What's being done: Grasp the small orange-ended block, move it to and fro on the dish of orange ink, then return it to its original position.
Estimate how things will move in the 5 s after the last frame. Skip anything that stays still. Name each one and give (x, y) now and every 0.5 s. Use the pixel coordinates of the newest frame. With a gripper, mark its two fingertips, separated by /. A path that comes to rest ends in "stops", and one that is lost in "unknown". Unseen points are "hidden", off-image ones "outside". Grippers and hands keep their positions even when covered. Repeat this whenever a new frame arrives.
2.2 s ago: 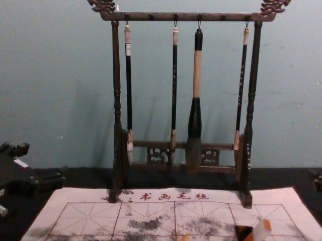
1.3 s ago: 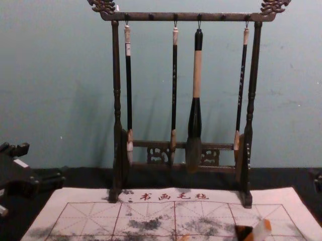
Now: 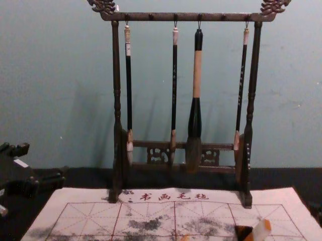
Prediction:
orange and white block: (256, 234) (256, 234) (256, 234) (256, 234) (256, 234) (256, 234) (256, 235) (256, 235) (255, 233) (257, 219) (247, 199)
robot's right gripper: (314, 206)/outside outside (251, 239)/(288, 222) (239, 220)/(278, 215) (241, 222)/(280, 218) (242, 221)/(278, 218) (251, 220)/(269, 219) (259, 220)/(265, 219) (259, 220)/(265, 219) (262, 198)/(267, 196) (257, 167)/(263, 165)

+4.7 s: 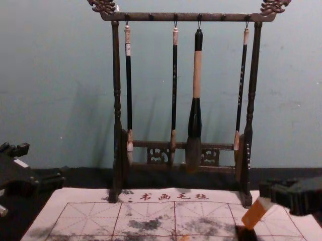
orange and white block: (258, 210) (240, 191) (221, 204) (203, 218) (189, 227) (184, 231) (184, 234) (185, 237) (187, 240) (191, 240) (199, 240)
robot's right gripper: (264, 187)/(270, 184) (247, 167)/(252, 164) (220, 187)/(223, 182) (201, 198)/(203, 193) (186, 207)/(189, 202) (178, 214)/(181, 208) (177, 220)/(180, 214) (180, 219)/(183, 213) (181, 220)/(184, 214) (186, 221)/(189, 215) (195, 226)/(197, 220)

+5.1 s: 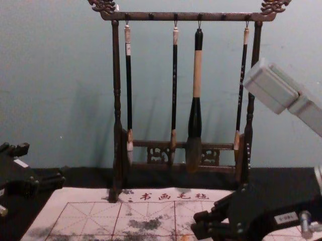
orange and white block: (200, 240) hidden hidden hidden (170, 240) (175, 238) (181, 234) (192, 237) (200, 240) hidden hidden
robot's right gripper: (195, 227)/(197, 221) (189, 237)/(190, 230) (173, 239)/(175, 232) (165, 233)/(167, 226) (164, 226)/(167, 220) (171, 218)/(173, 213) (177, 215)/(180, 210) (189, 216)/(192, 210) (195, 227)/(197, 220) (189, 234)/(191, 227) (171, 233)/(174, 226)

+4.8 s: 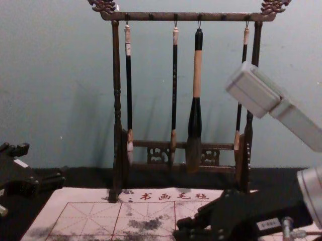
orange and white block: hidden hidden (171, 240) (177, 237) (188, 233) (198, 237) hidden hidden hidden (174, 240) (176, 240)
robot's right gripper: (179, 235)/(182, 228) (163, 231)/(166, 225) (164, 225)/(167, 219) (174, 218)/(176, 213) (185, 215)/(187, 209) (195, 218)/(197, 213) (198, 225)/(200, 219) (185, 232)/(188, 225) (171, 231)/(174, 225) (168, 232)/(171, 225) (171, 222)/(174, 216)

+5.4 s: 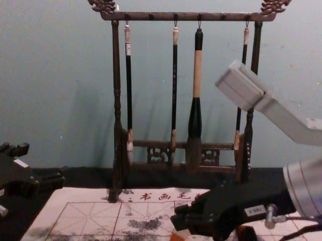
orange and white block: (179, 238) (184, 234) (208, 198) (228, 203) (247, 208) (262, 213) (258, 218) (257, 220) (256, 226) (256, 231) (256, 233)
robot's right gripper: (175, 220)/(178, 214) (181, 216)/(183, 211) (209, 175)/(213, 171) (251, 163)/(255, 161) (266, 179)/(271, 177) (265, 187)/(270, 185) (261, 191)/(266, 189) (259, 194)/(264, 193) (260, 199)/(265, 198) (256, 210)/(261, 208) (256, 211)/(260, 209)

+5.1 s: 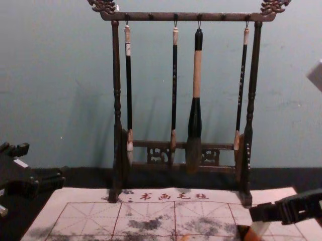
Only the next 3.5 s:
robot's right gripper: (255, 212)/(261, 209) (246, 214)/(265, 206) (240, 202)/(273, 190) (290, 159)/outside (302, 192)/outside stops

